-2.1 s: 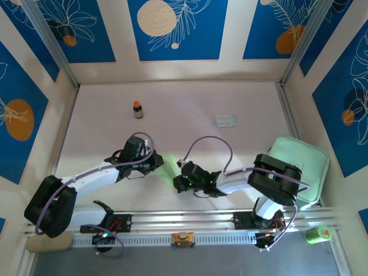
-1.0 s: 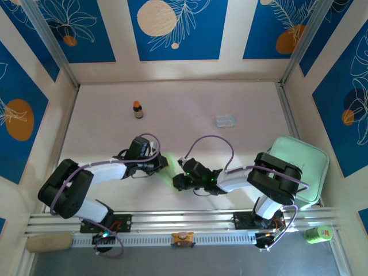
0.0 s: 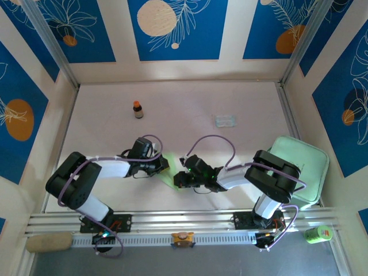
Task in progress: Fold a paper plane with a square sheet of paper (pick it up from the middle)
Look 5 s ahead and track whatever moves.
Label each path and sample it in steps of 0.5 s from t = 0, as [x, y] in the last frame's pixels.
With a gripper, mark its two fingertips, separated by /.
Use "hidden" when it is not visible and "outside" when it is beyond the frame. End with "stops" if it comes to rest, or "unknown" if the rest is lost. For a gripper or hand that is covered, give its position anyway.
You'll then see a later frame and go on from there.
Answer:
robot's right gripper: [174, 180]/[175, 180] [174, 180]/[174, 180] [174, 180]/[175, 181] [174, 183]/[176, 183] [175, 185]/[176, 186] [176, 188]/[177, 188] [176, 184]/[179, 185] [174, 177]/[178, 178] [173, 178]/[175, 178] [173, 182]/[174, 182] [173, 183]/[174, 183]

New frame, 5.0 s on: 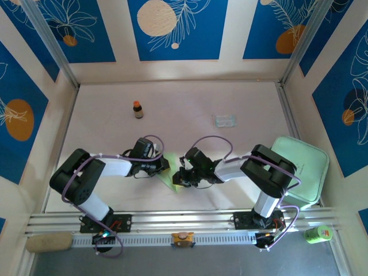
robot's right gripper: [173, 183]/[174, 183] [174, 185]/[175, 185] [175, 187]/[176, 187] [175, 190]/[176, 190] [176, 192]/[177, 192] [178, 194]/[178, 194] [182, 195]/[183, 195] [171, 178]/[171, 178] [168, 180]/[168, 180] [169, 186]/[169, 186] [173, 193]/[173, 193]

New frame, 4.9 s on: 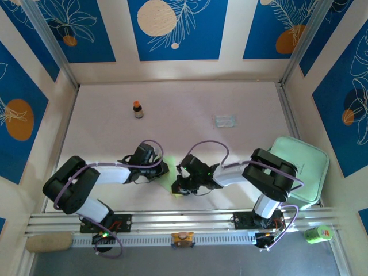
robot's left gripper: [168, 170]/[168, 170] [168, 170]/[168, 170] [167, 170]/[168, 169] [167, 169]/[167, 169] [171, 170]/[172, 170] [167, 170]/[167, 170] [161, 163]/[161, 163] [155, 157]/[156, 157] [157, 155]/[158, 155] [163, 165]/[163, 165] [163, 165]/[163, 164]
robot's right gripper: [173, 192]/[173, 192] [180, 198]/[180, 198] [173, 181]/[173, 181] [172, 180]/[172, 180] [173, 180]/[174, 180] [174, 181]/[174, 181] [174, 181]/[174, 181] [174, 181]/[175, 181] [175, 181]/[175, 181] [176, 181]/[176, 181] [168, 175]/[168, 175]

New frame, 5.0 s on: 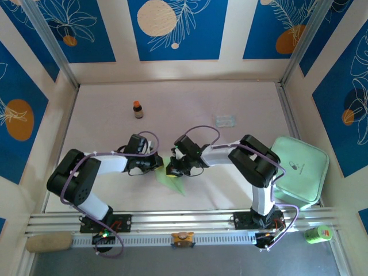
robot's right gripper: [168, 175]/[168, 175] [177, 185]/[177, 185] [188, 196]/[188, 196] [187, 190]/[191, 191] [184, 192]/[190, 194] [184, 192]/[189, 194] [183, 189]/[188, 192] [184, 191]/[189, 194] [183, 193]/[188, 195] [181, 187]/[185, 189] [181, 186]/[183, 187]

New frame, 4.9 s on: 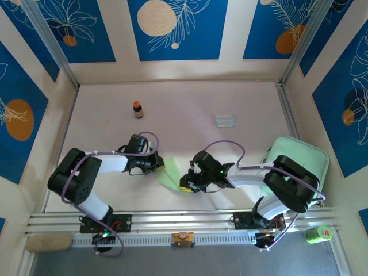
light green folded paper: [171, 175] [184, 165] [196, 156] [197, 156] [190, 163] [185, 167] [185, 169] [188, 170] [191, 170] stops
robot's left gripper: [164, 165]/[164, 165] [160, 160]/[165, 156] [156, 157]/[162, 155] [145, 155]/[153, 152] [130, 154]/[141, 150] [143, 156]/[149, 154] [151, 156]/[156, 154] [154, 156]/[158, 154] [157, 158]/[161, 157] [158, 158]/[163, 157] [160, 159]/[164, 157]
robot's right gripper: [180, 186]/[183, 187] [185, 185]/[185, 185] [198, 170]/[199, 170] [211, 168]/[211, 168] [195, 183]/[198, 181] [193, 176]/[198, 175] [187, 179]/[188, 180] [187, 179]/[188, 180] [189, 176]/[190, 177] [190, 177]/[191, 178] [190, 179]/[190, 179]

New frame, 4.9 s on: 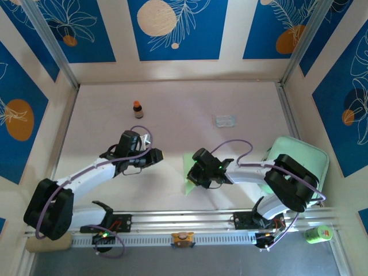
robot's left gripper: [160, 159]/[163, 157] [171, 160]/[174, 159] [192, 162]/[193, 161] [191, 168]/[192, 168] stops
robot's right gripper: [191, 179]/[191, 179] [191, 174]/[193, 175] [209, 174]/[212, 177] [206, 175]/[210, 179] [201, 172]/[206, 177] [203, 173]/[208, 178] [202, 174]/[206, 178] [200, 167]/[204, 171] [199, 164]/[203, 168] [198, 165]/[202, 168] [200, 166]/[204, 170]

